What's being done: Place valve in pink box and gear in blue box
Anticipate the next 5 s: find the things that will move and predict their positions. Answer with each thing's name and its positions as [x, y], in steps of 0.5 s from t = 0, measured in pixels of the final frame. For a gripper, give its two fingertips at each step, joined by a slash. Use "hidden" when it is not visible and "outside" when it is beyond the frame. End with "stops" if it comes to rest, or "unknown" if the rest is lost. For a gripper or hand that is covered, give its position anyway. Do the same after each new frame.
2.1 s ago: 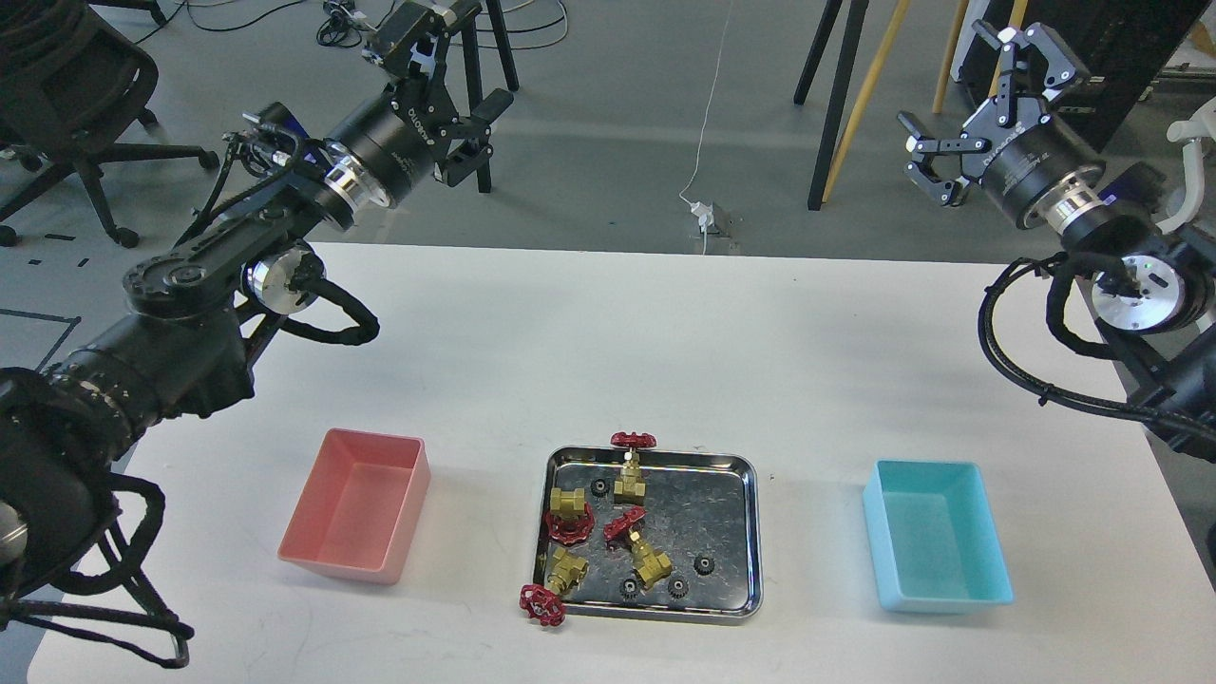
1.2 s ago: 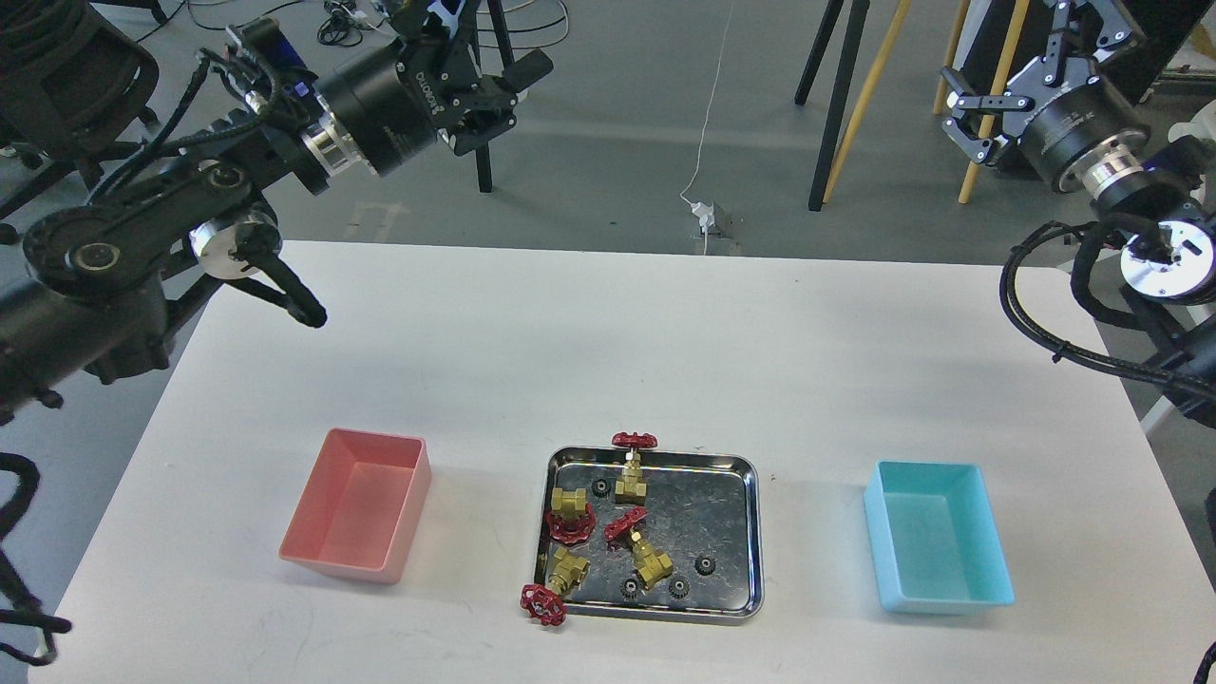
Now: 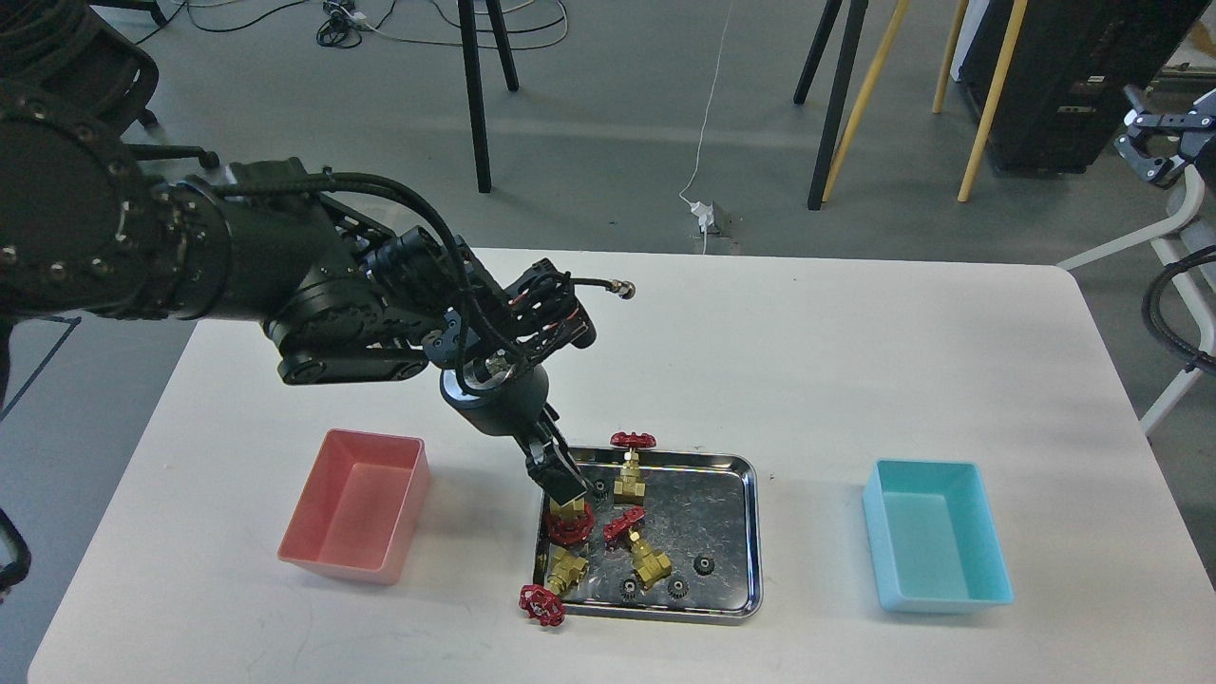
brass valve with red handwheel: [568, 515] [568, 515] [568, 515] [568, 515] [568, 515] [568, 515] [568, 515] [569, 516] [571, 519] [557, 481] [519, 440]
robot's left gripper: [562, 493]/[528, 431] [576, 520]/[542, 460] [579, 519]/[548, 465] [574, 525]/[548, 477] [556, 531]/[533, 486] [565, 529]/[546, 491] [566, 525]/[550, 493] [565, 533]/[550, 503] [561, 524]/[553, 507] [560, 494]/[554, 483] [520, 426]/[512, 416]
robot's right gripper: outside/[1129, 84] outside/[1136, 90] outside/[1137, 97] outside/[1137, 105] outside/[1132, 107] outside/[1130, 106] outside/[1131, 115] outside/[1134, 118] outside/[1133, 120] outside/[1130, 122] outside

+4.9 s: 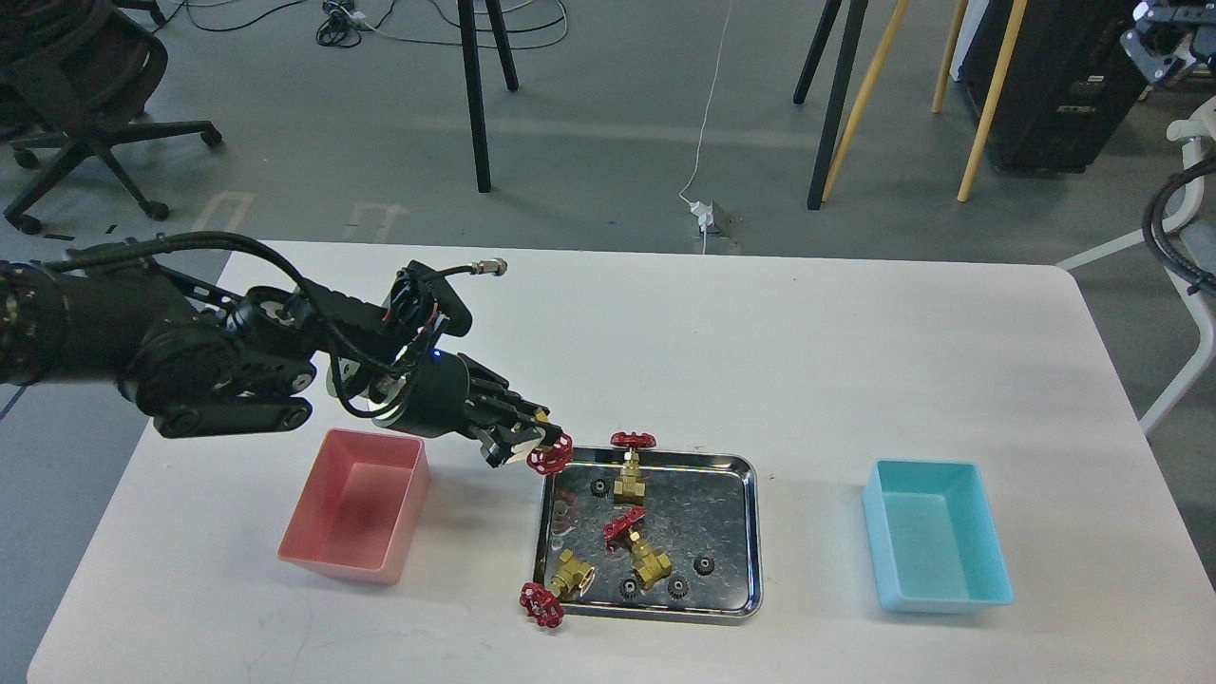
brass valve with red handwheel: [543, 447] [390, 405] [344, 469] [346, 487] [354, 504] [355, 518] stops
robot's left gripper: [530, 440]/[522, 430] [378, 404]/[369, 395] [331, 474]/[322, 465] [330, 492]/[320, 482] [349, 508]/[333, 489] [361, 497]/[329, 463] [386, 197]/[352, 211] outside/[606, 59] outside/[623, 64] [572, 7]/[616, 91] [572, 8]/[616, 92]
robot's right gripper: outside outside outside outside outside outside [868, 40]/[869, 123] [691, 445]/[745, 413] [681, 547]/[699, 504] [692, 571]/[705, 527] [695, 580]/[707, 537]

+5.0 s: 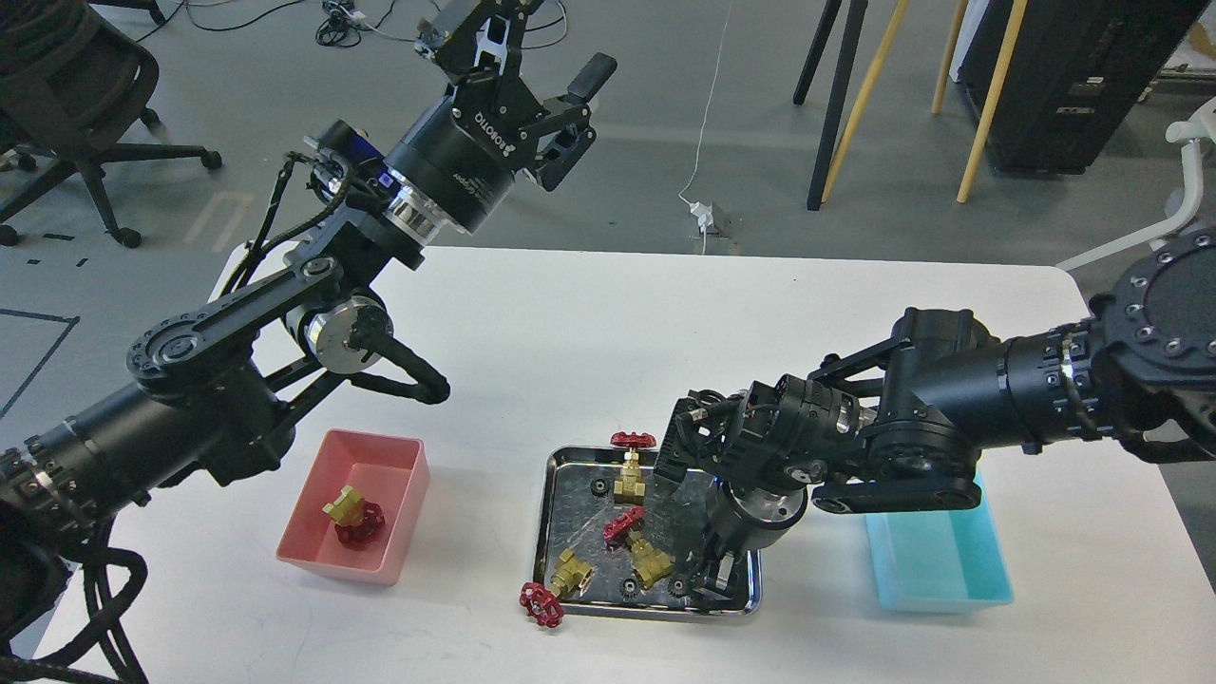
small black gear: hidden hidden hidden hidden hidden hidden hidden hidden [756, 511] [944, 476] [923, 515]
robot's left gripper: [572, 8]/[616, 92] [572, 12]/[616, 96] [571, 18]/[615, 101] [572, 27]/[616, 110] [575, 30]/[620, 113] [574, 32]/[618, 114] [573, 34]/[617, 116] [572, 33]/[616, 116] [573, 32]/[618, 115] [600, 39]/[645, 122] [610, 51]/[654, 134]
robot's right gripper: [696, 580]/[708, 537] [697, 581]/[709, 539] [697, 577]/[709, 535] [701, 579]/[714, 539] [701, 572]/[712, 538] [698, 571]/[707, 540] [698, 569]/[704, 548] [699, 562]/[702, 552] [732, 471]/[736, 463] [941, 469]/[946, 462] [932, 518]/[977, 465]

